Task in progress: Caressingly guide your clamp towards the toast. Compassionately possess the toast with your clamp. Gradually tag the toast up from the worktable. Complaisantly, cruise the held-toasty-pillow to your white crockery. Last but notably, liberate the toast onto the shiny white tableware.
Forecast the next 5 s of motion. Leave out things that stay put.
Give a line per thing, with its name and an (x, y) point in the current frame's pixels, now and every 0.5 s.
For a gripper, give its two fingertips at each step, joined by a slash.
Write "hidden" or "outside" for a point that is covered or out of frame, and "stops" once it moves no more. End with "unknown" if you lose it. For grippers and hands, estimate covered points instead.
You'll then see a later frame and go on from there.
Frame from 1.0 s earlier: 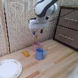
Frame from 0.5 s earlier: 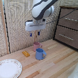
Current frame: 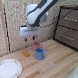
orange-brown toy toast: (26, 54) (26, 54) (26, 54) (26, 54) (26, 54) (26, 54) (26, 54) (26, 50) (26, 46) (25, 43) (21, 41)
gripper: (33, 39)/(26, 40) (31, 43)/(25, 44) (28, 47)/(22, 49) (28, 50)/(22, 52) (29, 51)/(24, 53) (29, 52)/(23, 54) (29, 53)/(23, 55) (28, 54)/(24, 55) (28, 49)/(24, 50) (27, 41)/(23, 43) (23, 38)/(18, 39)

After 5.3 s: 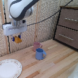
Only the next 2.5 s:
orange-brown toy toast: (18, 40) (13, 49) (10, 58) (9, 63) (9, 66) (9, 67)
gripper: (19, 38)/(13, 40) (11, 45)/(5, 47) (10, 56)/(4, 58) (9, 62)/(3, 64) (8, 67)/(2, 69) (10, 66)/(2, 68)

